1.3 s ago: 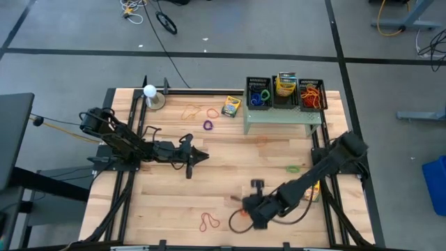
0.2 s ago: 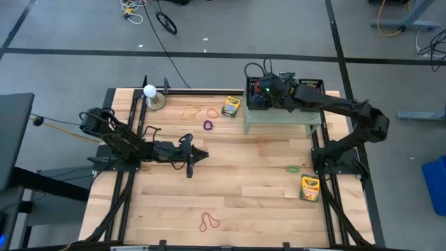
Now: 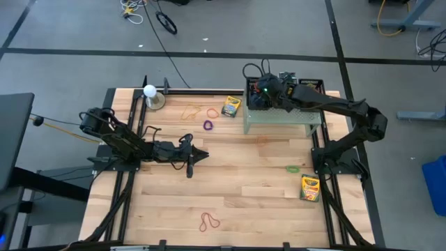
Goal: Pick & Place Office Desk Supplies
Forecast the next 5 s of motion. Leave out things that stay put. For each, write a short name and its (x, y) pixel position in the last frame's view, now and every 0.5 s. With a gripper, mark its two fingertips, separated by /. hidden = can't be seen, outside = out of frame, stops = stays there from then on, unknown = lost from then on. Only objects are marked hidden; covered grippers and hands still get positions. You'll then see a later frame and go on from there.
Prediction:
robot's right gripper: (263, 85)/(265, 84) (266, 84)/(272, 79) (261, 128)/(262, 127) (263, 150)/(264, 149) (257, 144)/(261, 141) (255, 145)/(257, 142) (254, 150)/(254, 149) (248, 151)/(252, 146) (248, 153)/(248, 151) (252, 148)/(252, 148) (281, 122)/(281, 122)

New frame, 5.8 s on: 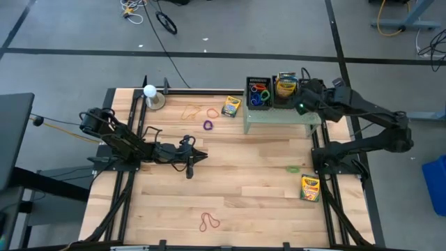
yellow crayon box: (310, 188) (310, 188) (310, 188) (310, 188) hidden (309, 188) (306, 188) (298, 191) (291, 193) (281, 190) (270, 187)
robot's right gripper: (315, 89)/(315, 89) (316, 93)/(316, 93) (315, 93)/(323, 89) (309, 124)/(309, 123) (307, 168)/(307, 168) (313, 187)/(313, 186) (302, 194)/(302, 194) (305, 194)/(305, 194) (307, 195)/(307, 195) (280, 189)/(280, 189) (277, 177)/(280, 172)

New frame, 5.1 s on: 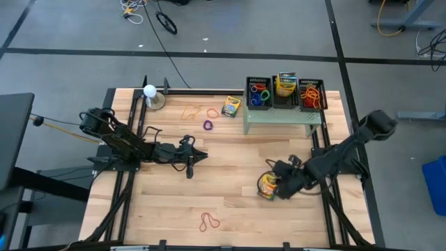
yellow crayon box: (268, 186) (266, 190) (265, 194) (262, 193) (260, 183) (256, 176) (252, 173) (249, 173) (249, 172) (248, 169) (248, 163)
robot's right gripper: (274, 179)/(278, 173) (270, 183)/(272, 179) (268, 187)/(270, 182) (266, 188)/(267, 187) (261, 179)/(261, 179) (259, 167)/(259, 167) (253, 172)/(253, 172) (252, 183)/(253, 181) (253, 189)/(253, 182) (251, 181)/(251, 178) (250, 173)/(250, 173)

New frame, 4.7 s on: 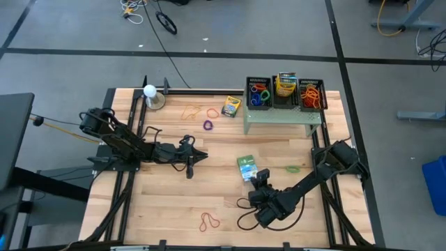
yellow crayon box: (248, 168) (249, 159) (255, 139) (272, 105) (283, 87) (284, 86) (284, 86) (283, 87) (283, 89) (284, 90) (285, 92)
robot's right gripper: (251, 179)/(251, 179) (250, 165)/(250, 165) (262, 136)/(262, 136) (282, 96)/(282, 96) (293, 79)/(293, 79) (294, 81)/(294, 81) (292, 83)/(292, 83) (289, 84)/(289, 84) (291, 83)/(291, 82) (289, 83)/(289, 82) (287, 83)/(289, 80)

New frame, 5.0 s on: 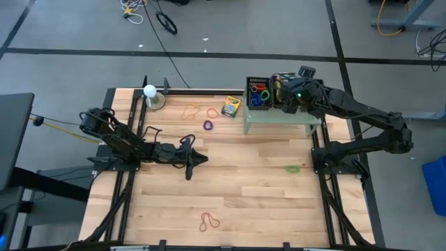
long orange rubber band: (190, 112) (190, 112) (190, 112) (190, 112) hidden hidden hidden hidden (222, 164) (227, 173) (229, 175)
robot's left gripper: (208, 158)/(208, 160) (208, 158)/(208, 160) (208, 153)/(209, 155) (209, 140)/(210, 142) (198, 118)/(201, 121) (190, 113)/(195, 116) (192, 115)/(195, 117) (198, 124)/(198, 125) (219, 155)/(219, 156) (228, 171)/(228, 172) (229, 174)/(229, 174)
robot's right gripper: (287, 83)/(289, 80) (263, 124)/(263, 124) (259, 161)/(259, 161) (264, 160)/(264, 160) (264, 160)/(264, 160) (264, 160)/(264, 160) (264, 160)/(264, 160) (264, 162)/(264, 162) (250, 179)/(251, 174) (232, 178)/(234, 169) (228, 175)/(229, 170)

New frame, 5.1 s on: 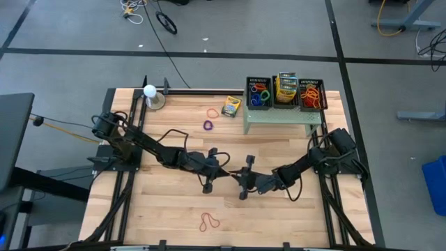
long orange rubber band: (229, 175) (239, 174) (272, 133) (304, 93) (305, 90) hidden hidden hidden hidden hidden (311, 101)
robot's left gripper: (229, 175)/(229, 175) (226, 165)/(226, 170) (217, 159)/(217, 164) (214, 151)/(215, 156) stops
robot's right gripper: (228, 174)/(228, 172) (238, 171)/(238, 171) (272, 127)/(272, 127) (311, 82)/(311, 82) (319, 80)/(319, 80) (318, 83)/(327, 81) (315, 83)/(327, 82) (318, 89)/(319, 89) (309, 89)/(313, 88) (315, 86)/(327, 83) (311, 84)/(326, 82)

